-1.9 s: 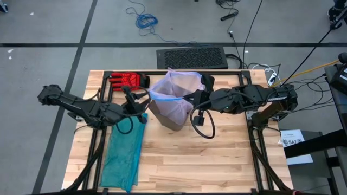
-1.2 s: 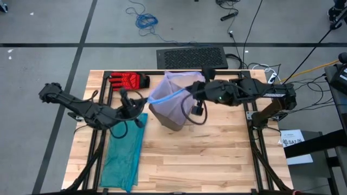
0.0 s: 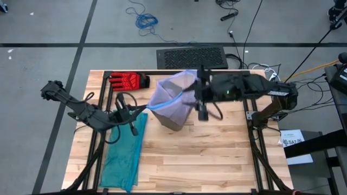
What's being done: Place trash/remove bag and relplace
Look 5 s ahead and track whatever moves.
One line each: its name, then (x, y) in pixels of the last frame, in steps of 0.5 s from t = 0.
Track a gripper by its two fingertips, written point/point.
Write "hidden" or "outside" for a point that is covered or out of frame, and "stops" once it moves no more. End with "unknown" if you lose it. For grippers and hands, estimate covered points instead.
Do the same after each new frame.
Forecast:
brown trash bin: (173, 103) (174, 103) (174, 104) (175, 108) stops
robot's left gripper: (147, 106)/(147, 106) (147, 105)/(147, 105) (147, 104)/(147, 104) (146, 103)/(146, 103) (148, 107)/(148, 107) (151, 108)/(151, 108) (153, 107)/(153, 107) (152, 107)/(152, 107) (152, 113)/(152, 113) (146, 116)/(146, 116) (139, 114)/(139, 114)
robot's right gripper: (182, 103)/(182, 93) (178, 127)/(178, 121) (191, 122)/(190, 122) (196, 126)/(196, 126) (194, 128)/(193, 126) (187, 130)/(184, 121) (164, 125)/(168, 116) (157, 114)/(163, 107) (160, 105)/(161, 104) (163, 103)/(163, 103) (165, 102)/(165, 102)

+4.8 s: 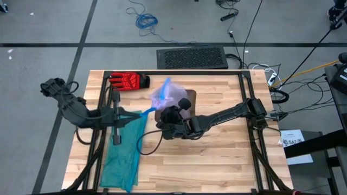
purple trash bag with blue drawstring: (170, 99) (170, 100) (171, 101) (173, 102) (174, 104) (175, 104) (173, 105) (175, 108) stops
robot's left gripper: (142, 116)/(142, 116) (137, 113)/(137, 113) (135, 99)/(136, 105) (130, 93)/(132, 100) (141, 102)/(143, 106) (154, 108)/(155, 109) (160, 94)/(164, 102) (161, 92)/(162, 93) (160, 99)/(160, 99) (156, 100)/(156, 100) (156, 101)/(156, 101)
robot's right gripper: (165, 101)/(165, 101) (166, 103)/(166, 103) (169, 106)/(169, 106) (174, 112)/(174, 112) (179, 112)/(179, 112) (180, 114)/(180, 114) (176, 116)/(176, 116) (179, 121)/(179, 121) (190, 108)/(190, 108) (189, 110)/(189, 110) (196, 111)/(197, 107)

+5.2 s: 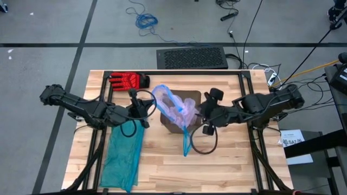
purple trash bag with blue drawstring: (177, 109) (178, 113) (180, 117) (181, 122) (178, 120) (176, 122) (176, 123) (176, 123) (175, 123) stops
robot's left gripper: (156, 100)/(156, 100) (157, 104)/(157, 104) (162, 112)/(162, 112) (162, 110)/(162, 110) (155, 103)/(156, 108) (150, 99)/(150, 107) (162, 102)/(161, 109) (163, 105)/(163, 105) (166, 102)/(165, 108) (168, 102)/(168, 103) (165, 106)/(165, 106)
robot's right gripper: (196, 113)/(197, 106) (190, 91)/(190, 84) (176, 100)/(173, 95) (171, 114)/(170, 114) (172, 110)/(172, 110) (173, 118)/(173, 118) (173, 118)/(173, 118) (173, 116)/(173, 116) (174, 116)/(174, 116) (174, 115)/(174, 115) (174, 107)/(174, 106)

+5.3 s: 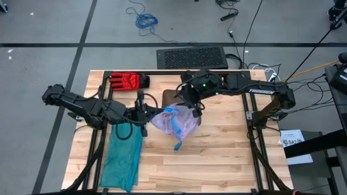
robot's left gripper: (163, 110)/(163, 110) (164, 110)/(164, 110) (162, 109)/(162, 113) (165, 103)/(166, 111) (172, 107)/(171, 113) (173, 111)/(173, 111) (167, 112)/(167, 112) (162, 110)/(162, 110) stops
robot's right gripper: (176, 104)/(174, 98) (170, 114)/(167, 107) (169, 111)/(169, 111) (169, 113)/(169, 113) (169, 113)/(169, 113) (170, 114)/(170, 114) (170, 110)/(170, 110) (172, 105)/(172, 105) (172, 108)/(168, 99) (172, 107)/(168, 97) (177, 104)/(173, 93)

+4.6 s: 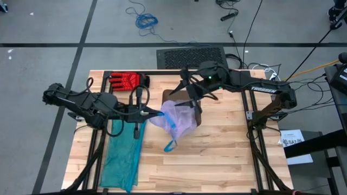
purple trash bag with blue drawstring: (175, 118) (175, 118) (175, 118) (175, 118) (176, 118) (175, 115) (175, 114) (175, 112) stops
robot's left gripper: (162, 113)/(162, 113) (162, 112)/(162, 112) (162, 113)/(162, 113) (162, 114)/(162, 116) (161, 111)/(161, 111) (155, 114)/(155, 114) (152, 116)/(152, 116) (155, 122)/(155, 122) (146, 129)/(146, 129) (136, 121)/(138, 128) (151, 138)/(153, 145)
robot's right gripper: (174, 106)/(170, 95) (180, 102)/(176, 91) (166, 107)/(163, 97) (163, 116)/(161, 114) (162, 109)/(162, 109) (165, 101)/(165, 101) (169, 99)/(169, 99) (170, 94)/(170, 94) stops

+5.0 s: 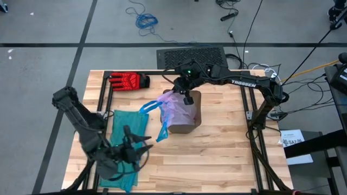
purple trash bag with blue drawstring: (175, 111) (175, 111) (174, 110) (173, 108) (172, 106) (172, 107) (173, 105) (172, 106) (166, 110) (160, 112) (160, 110)
robot's left gripper: (151, 138)/(153, 145) (163, 132)/(165, 139) (164, 138)/(164, 138) (153, 122)/(153, 122) (150, 116)/(150, 116) (150, 115)/(150, 115) (150, 115)/(150, 115) (150, 115)/(150, 115) (149, 114)/(149, 114) stops
robot's right gripper: (171, 92)/(171, 92) (171, 92)/(171, 92) (171, 92)/(171, 92) (172, 97)/(172, 97) (170, 94)/(170, 94) (176, 93)/(176, 84) (187, 99)/(186, 86) (186, 102)/(186, 89) (171, 118)/(166, 106) (157, 125)/(154, 113) (154, 117)/(154, 117)

